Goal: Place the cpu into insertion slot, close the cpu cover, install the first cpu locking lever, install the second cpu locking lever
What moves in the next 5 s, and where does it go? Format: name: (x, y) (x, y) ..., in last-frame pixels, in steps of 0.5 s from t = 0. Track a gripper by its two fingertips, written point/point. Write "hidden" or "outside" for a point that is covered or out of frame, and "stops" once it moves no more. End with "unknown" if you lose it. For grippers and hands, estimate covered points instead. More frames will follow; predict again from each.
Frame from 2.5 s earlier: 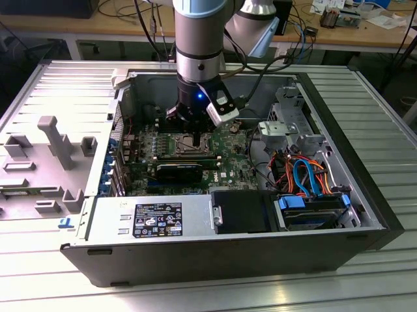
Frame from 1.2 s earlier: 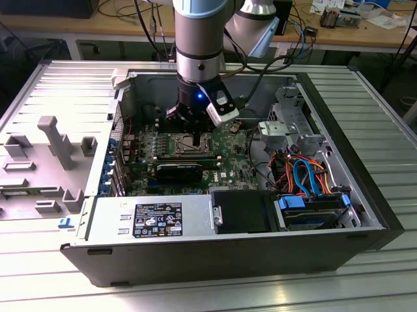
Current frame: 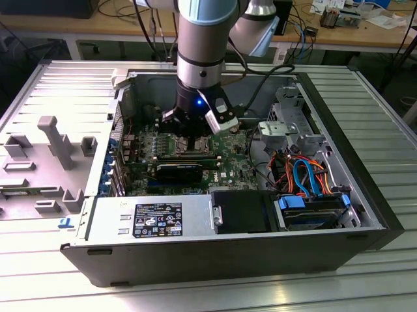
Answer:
gripper: (191, 146)/(191, 146) (189, 149)/(189, 149) (189, 148)/(189, 148) (187, 148)/(187, 148) (184, 148)/(184, 148) (183, 149)/(182, 149) (182, 147)/(182, 147) (183, 148)/(183, 148) (183, 149)/(183, 149) (180, 149)/(180, 149) (179, 149)/(179, 149)

